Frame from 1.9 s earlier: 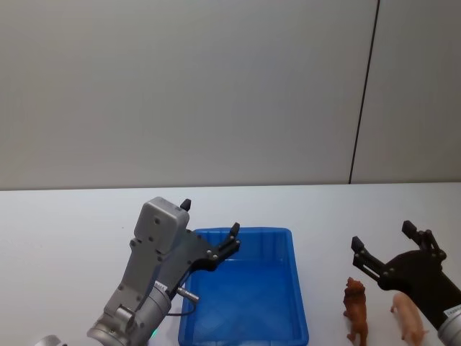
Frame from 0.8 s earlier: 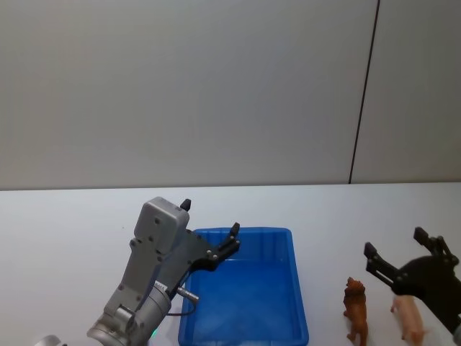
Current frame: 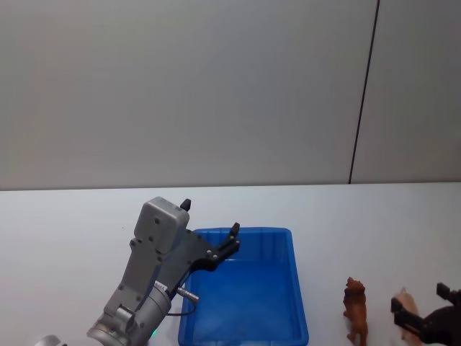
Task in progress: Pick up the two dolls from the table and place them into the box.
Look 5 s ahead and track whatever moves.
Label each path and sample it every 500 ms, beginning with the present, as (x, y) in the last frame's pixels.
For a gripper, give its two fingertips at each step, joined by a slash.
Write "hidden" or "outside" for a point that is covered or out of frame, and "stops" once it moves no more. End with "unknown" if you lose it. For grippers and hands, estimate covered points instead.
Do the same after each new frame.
pink toy pig: (408, 318) (408, 318) (407, 315) (403, 289) (377, 248) (324, 235) (279, 260) (237, 292) stops
robot's right gripper: (394, 306)/(437, 291) (384, 326)/(425, 311) (388, 324)/(414, 316) (395, 298)/(411, 293) (372, 255)/(388, 249) (317, 242)/(331, 234) (267, 250)/(286, 239) (259, 253)/(294, 232) (295, 259)/(333, 240) (323, 281)/(362, 264) (337, 298)/(377, 285)

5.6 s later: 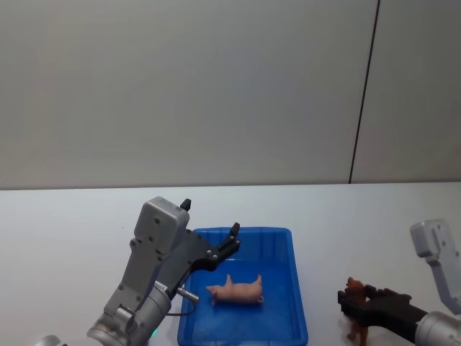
pink toy pig: (237, 292) (237, 292) (237, 292) (236, 291) (232, 286) (229, 283) stops
brown toy lion: (356, 311) (350, 301) (328, 258) (289, 257) (263, 297) (251, 316) stops
robot's left gripper: (187, 201)/(233, 224) (187, 201)/(233, 224) (187, 201)/(233, 224) (187, 201)/(233, 224) (187, 201)/(233, 224) (187, 201)/(233, 224) (187, 201)/(233, 224) (168, 204)/(216, 226) (121, 237)/(171, 255) (107, 274)/(156, 289) (111, 303)/(158, 317)
robot's right gripper: (340, 298)/(365, 291) (341, 284)/(355, 281) (320, 240)/(334, 235) (279, 220)/(293, 215) (249, 236)/(277, 226) (265, 239)/(303, 226) (304, 251)/(342, 236) (318, 257)/(356, 240) (322, 258)/(361, 242) stops

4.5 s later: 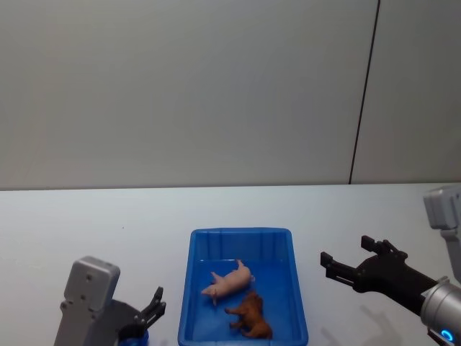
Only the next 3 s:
round blue toy: (133, 336) (133, 336) (133, 336) (130, 328) (126, 308) (164, 256) (203, 305)
robot's left gripper: (107, 274)/(156, 289) (111, 303)/(158, 317) (115, 314)/(157, 327) (118, 321)/(142, 327) (118, 292)/(138, 298) (155, 240)/(171, 245) (210, 215)/(241, 230)

